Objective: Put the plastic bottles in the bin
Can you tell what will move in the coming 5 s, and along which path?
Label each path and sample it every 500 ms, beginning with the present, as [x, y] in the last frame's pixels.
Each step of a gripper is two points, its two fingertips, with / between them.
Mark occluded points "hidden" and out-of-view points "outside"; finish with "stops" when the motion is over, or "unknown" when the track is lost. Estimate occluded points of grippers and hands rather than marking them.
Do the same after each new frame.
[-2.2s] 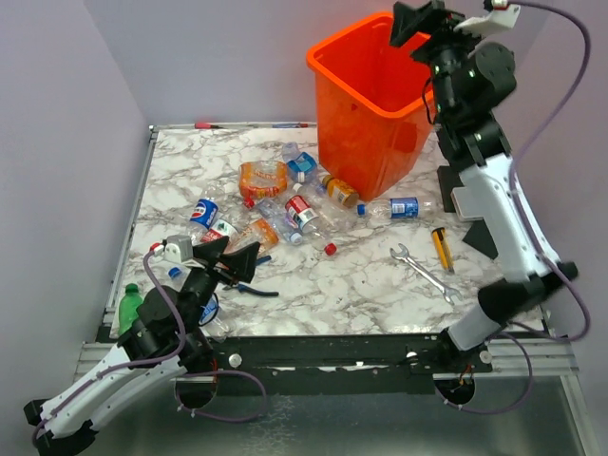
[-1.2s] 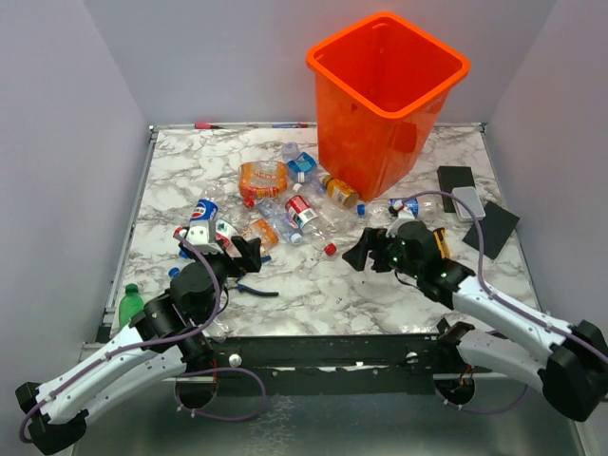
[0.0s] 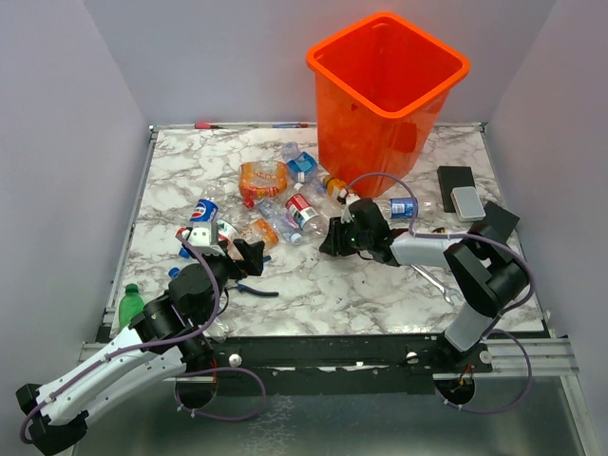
clear bottle with red cap and red-white label: [308, 218] [313, 213] [325, 237] [323, 245] [321, 250] [320, 252] [314, 256] [299, 248] [301, 245] [303, 248] [302, 251]
robot's left gripper: [228, 241]/[262, 242] [227, 238]/[262, 241] [267, 209]/[290, 245] [296, 219]/[296, 257] [301, 224]/[298, 250] [302, 230]/[302, 253] [308, 263]/[318, 284] [292, 264]/[304, 281] [300, 268]/[313, 282] [305, 271]/[317, 286] [299, 276]/[311, 290]
robot's right gripper: [322, 249]/[330, 247] [335, 250]/[341, 247] [359, 277]/[366, 274] [358, 277]/[363, 272] [357, 279]/[361, 274] [354, 270]/[369, 251] [410, 222]/[428, 200] [345, 222]/[362, 210] [310, 226]/[330, 209] [302, 205]/[315, 196] [291, 225]/[298, 222]

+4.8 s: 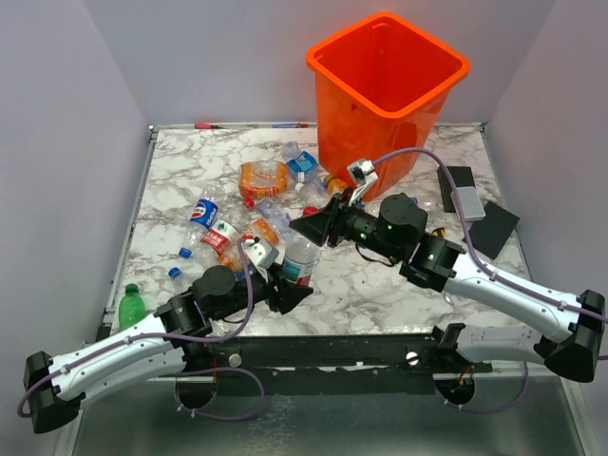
clear bottle with red cap and red-white label: [301, 251] [303, 250] [312, 241] [372, 117] [383, 77] [369, 80] hidden hidden hidden hidden hidden
robot's left gripper: [300, 273]/[312, 288] [302, 269]/[317, 288] [294, 257]/[315, 282] [272, 246]/[297, 266] [266, 245]/[294, 263] [267, 245]/[294, 264] [270, 246]/[298, 265] [267, 245]/[296, 262] [248, 242]/[283, 249] [210, 267]/[243, 253] [197, 294]/[225, 271]
robot's right gripper: [293, 221]/[300, 217] [291, 223]/[298, 220] [313, 215]/[320, 211] [388, 106]/[401, 102] [428, 1]/[442, 6] [360, 54]/[371, 55] [349, 75]/[371, 73] [346, 52]/[379, 51] [363, 192]/[385, 183] [353, 253]/[370, 255] [348, 259]/[363, 259]

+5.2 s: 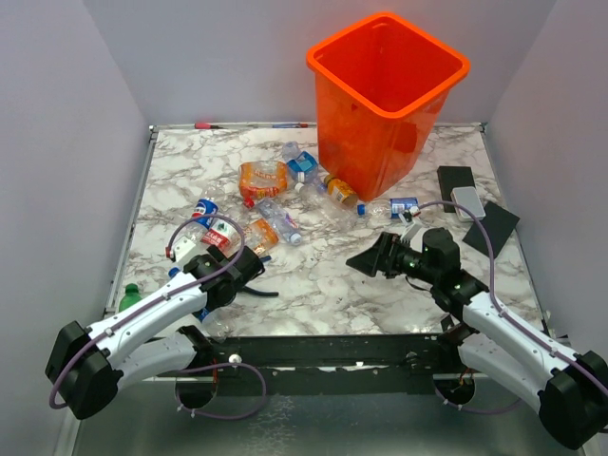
Pepsi bottle with blue cap: [200, 305] [209, 299] [217, 293] [252, 246] [281, 218] [301, 217] [305, 217] [304, 218] [302, 216] [295, 211] [285, 207]
small clear bottle with pale purple label: [279, 220] [292, 219] [304, 218] stops
robot's left gripper: [194, 299]/[221, 274] [198, 305]/[222, 280] [215, 298]/[225, 288] [233, 243]/[244, 238] [297, 226]/[304, 235] [303, 220]/[309, 231] [303, 221]/[312, 237] [304, 226]/[310, 237] [304, 218]/[317, 242] [307, 225]/[313, 235] [302, 224]/[307, 235]
robot's right gripper: [348, 261]/[364, 261] [348, 263]/[364, 264] [348, 262]/[365, 263] [348, 243]/[363, 238] [338, 228]/[346, 215] [313, 199]/[322, 188] [280, 210]/[285, 202] [278, 212]/[283, 202] [276, 211]/[280, 201] [266, 214]/[276, 197] [303, 168]/[318, 152]

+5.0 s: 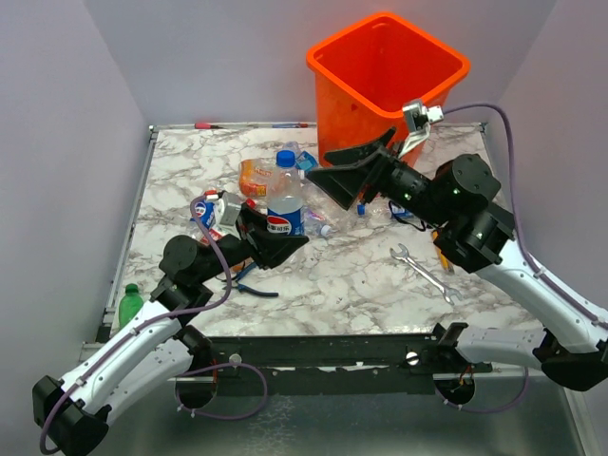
Pepsi bottle with blue cap: [285, 207] [283, 209] [292, 207] [377, 120] [442, 52] [418, 95] hidden hidden [421, 98] stops
robot's left gripper: [302, 224]/[307, 235] [300, 227]/[305, 237] [292, 218]/[308, 242] [220, 201]/[257, 207] [207, 224]/[241, 225] [207, 226]/[242, 226] [208, 226]/[243, 226] [211, 226]/[246, 226] [214, 227]/[249, 227] [198, 244]/[233, 231] [144, 266]/[171, 240]
robot's right gripper: [305, 171]/[321, 154] [272, 163]/[284, 154] [280, 168]/[284, 164] [456, 41]/[470, 42] outside/[474, 3] [446, 32]/[457, 36] [416, 49]/[447, 58] [399, 26]/[438, 33] [368, 185]/[393, 184] [362, 238]/[382, 246] [353, 255]/[371, 262]

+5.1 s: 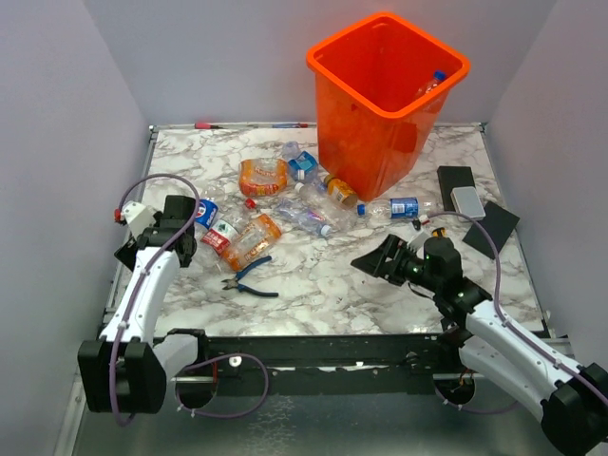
Pepsi bottle with blue cap: [201, 219] [201, 219] [201, 219] [201, 219] [204, 215] [210, 204] [216, 196] [222, 185] [232, 161] [242, 136] [304, 193]
green plastic bottle: hidden [131, 313] [131, 313] [131, 313] [122, 300] [109, 279] stops
robot's left gripper: [137, 273]/[162, 247] [122, 288]/[141, 260] [121, 303]/[139, 277] [129, 315]/[147, 290] [137, 307]/[160, 289] [170, 249]/[194, 230] [184, 210]/[215, 195] [194, 211]/[224, 206] [206, 207]/[221, 204] [215, 154]/[233, 149] [294, 223]/[307, 239]
robot's right gripper: [353, 261]/[370, 268] [355, 266]/[369, 271] [357, 269]/[371, 274] [356, 272]/[371, 277] [356, 272]/[371, 278] [356, 272]/[371, 278] [356, 273]/[372, 279] [360, 275]/[377, 281] [360, 270]/[378, 276] [357, 233]/[374, 230] [379, 189]/[399, 177]

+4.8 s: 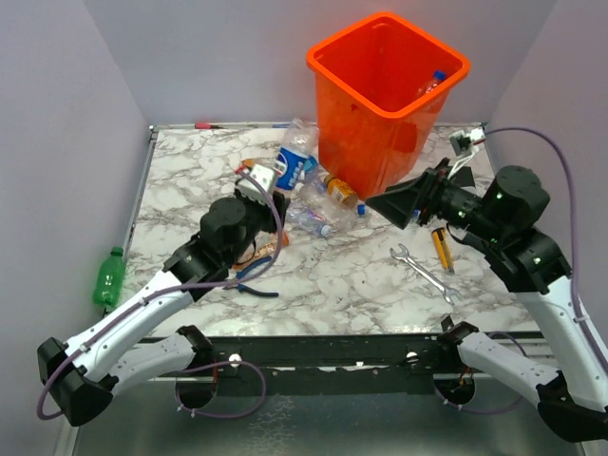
Pepsi bottle with blue cap: [290, 163] [333, 251] [343, 260] [346, 263] [359, 232] [377, 194] [377, 179] [389, 178] [386, 186] [381, 198] [379, 199]
robot's left gripper: [268, 190]/[286, 198] [312, 250]/[313, 265] [320, 244]/[319, 255] [326, 244]/[324, 256] [312, 226]/[321, 255] [301, 217]/[334, 252] [367, 237]/[389, 278] [372, 228]/[398, 265] [354, 213]/[382, 246] [382, 229]/[407, 264] [386, 238]/[401, 263]
robot's right gripper: [368, 198]/[386, 188] [367, 218]/[390, 207] [361, 257]/[377, 242] [339, 275]/[348, 262] [342, 254]/[348, 245] [361, 202]/[366, 192] [361, 193]/[361, 182] [373, 191]/[372, 179] [374, 201]/[372, 189] [364, 209]/[359, 197] [370, 225]/[361, 197]

